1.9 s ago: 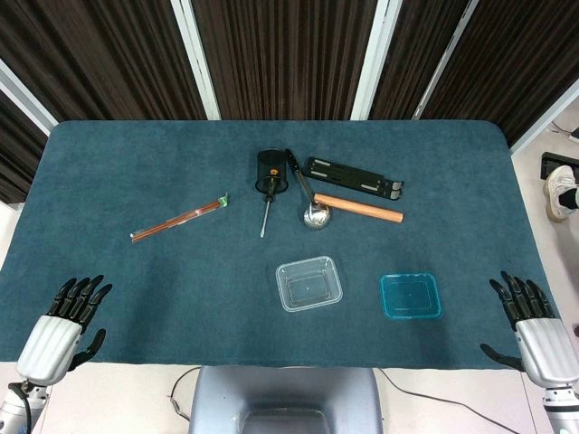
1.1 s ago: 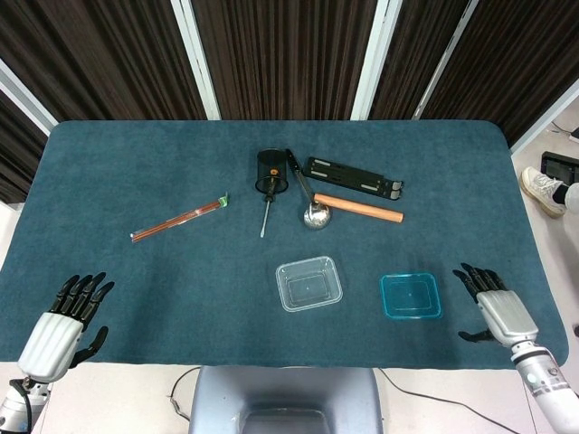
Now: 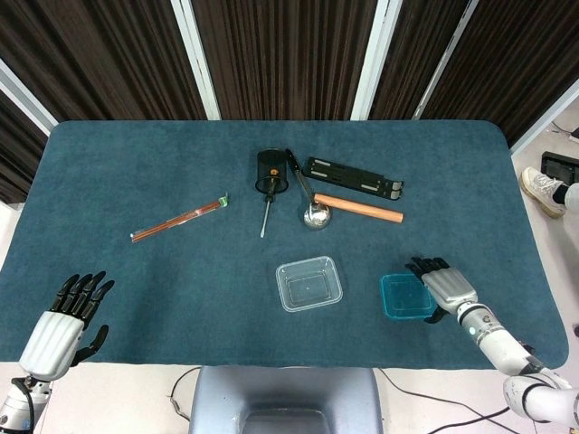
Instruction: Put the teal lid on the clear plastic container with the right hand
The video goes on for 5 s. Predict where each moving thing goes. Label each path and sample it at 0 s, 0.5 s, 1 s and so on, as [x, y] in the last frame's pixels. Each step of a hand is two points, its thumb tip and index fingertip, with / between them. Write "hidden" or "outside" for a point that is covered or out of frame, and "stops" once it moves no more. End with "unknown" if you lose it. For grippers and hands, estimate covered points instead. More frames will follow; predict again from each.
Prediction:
teal lid: [411, 296] [411, 296] [411, 296] [411, 296] [412, 297] [412, 297] [409, 293] [405, 284] [379, 277] [334, 277] [311, 282]
right robot hand: [425, 320]/[405, 265] [419, 322]/[399, 269] [417, 321]/[396, 269] [417, 321]/[396, 269] [418, 321]/[399, 270] [417, 321]/[399, 271] [416, 317]/[398, 267] [409, 309]/[394, 259] [383, 302]/[366, 250] [343, 302]/[320, 249] [324, 306]/[298, 255]

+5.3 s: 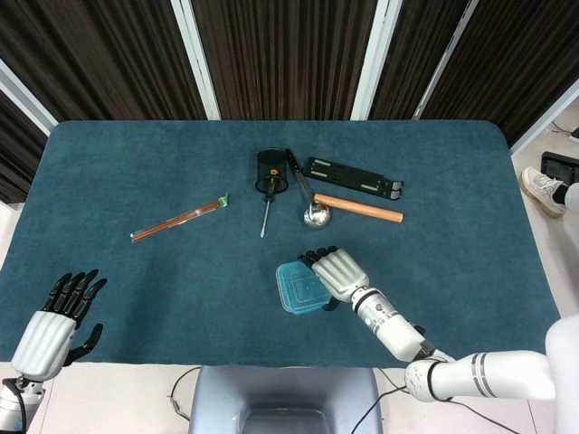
robot's right hand: [327, 285] [326, 284] [328, 284] [327, 285] [324, 285] [321, 288] [326, 285] [327, 283] [323, 278] [320, 271] [323, 268]

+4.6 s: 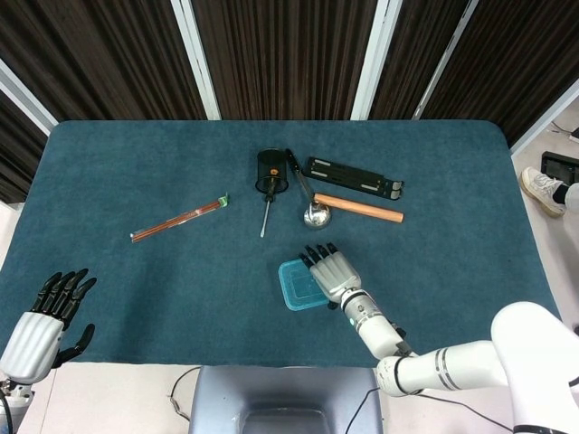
right robot hand: [328, 307]/[299, 254] [331, 304]/[302, 251] [328, 300]/[298, 248] [316, 299]/[289, 257] [314, 300]/[286, 260] [312, 301]/[284, 262] [312, 301]/[284, 263] [313, 301]/[286, 262] [312, 298]/[286, 261] stops

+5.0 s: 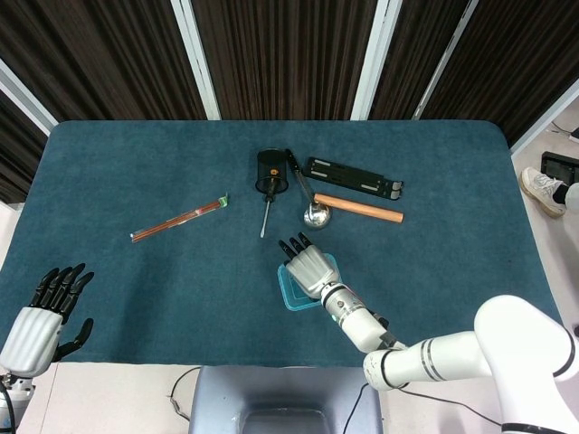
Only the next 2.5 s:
right robot hand: [311, 297]/[284, 262] [311, 297]/[284, 262] [311, 297]/[284, 262] [312, 300]/[285, 263] [325, 292]/[299, 251] [399, 303]/[385, 245]

